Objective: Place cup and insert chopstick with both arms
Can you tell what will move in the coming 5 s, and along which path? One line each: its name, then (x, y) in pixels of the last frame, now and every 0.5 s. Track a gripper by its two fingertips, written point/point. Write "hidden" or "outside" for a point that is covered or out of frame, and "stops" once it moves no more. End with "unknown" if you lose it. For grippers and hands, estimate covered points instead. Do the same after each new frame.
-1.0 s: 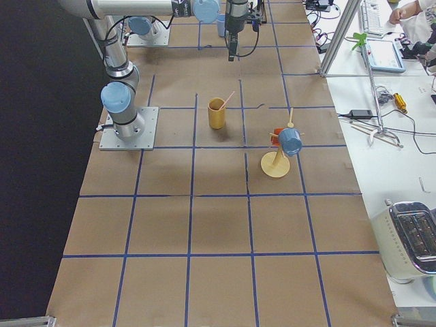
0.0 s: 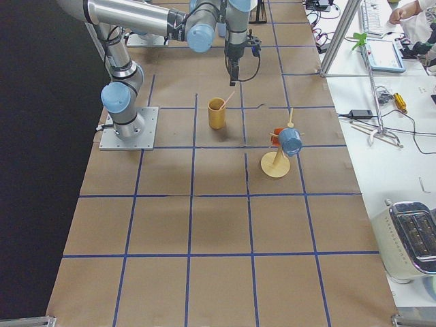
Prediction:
light blue cup: (222, 26) (222, 26) (222, 26) hidden hidden hidden hidden (229, 31) (235, 41) (237, 51) (238, 61)
pink chopstick: (223, 106) (223, 106) (223, 106) (223, 106) (223, 106) (226, 92) (230, 75) (233, 63) (235, 57) stops
left gripper: outside outside outside outside (221, 20)/(224, 20) (222, 22)/(226, 21) (224, 23)/(227, 22) (229, 29)/(232, 28) (236, 40)/(239, 38) (238, 49)/(241, 48) (238, 59)/(241, 58)
right gripper: (232, 86)/(233, 81) (232, 94)/(232, 89) (232, 103)/(232, 97) (233, 103)/(233, 98) (235, 97)/(234, 94) (240, 81)/(240, 78) (246, 63)/(245, 60) (250, 51)/(250, 48) (253, 44)/(253, 41) stops

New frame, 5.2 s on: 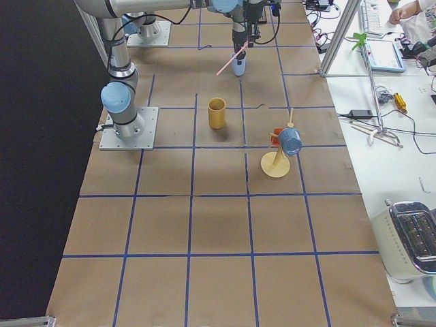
pink chopstick: (233, 58) (236, 56) (241, 52) (246, 47) (254, 39) (255, 41) (250, 49) (248, 53) stops
left gripper: (238, 62)/(241, 61) (239, 50)/(244, 49) (242, 32)/(246, 31) (243, 18)/(248, 18) outside outside outside outside outside outside outside
right gripper: (251, 46)/(251, 44) (253, 44)/(253, 41) (257, 39)/(257, 36) (262, 33)/(262, 30) (270, 26)/(270, 24) (271, 28)/(270, 25) (265, 37)/(265, 34) (263, 36)/(263, 33) (262, 33)/(262, 29) (252, 41)/(253, 38) (243, 50)/(243, 46)

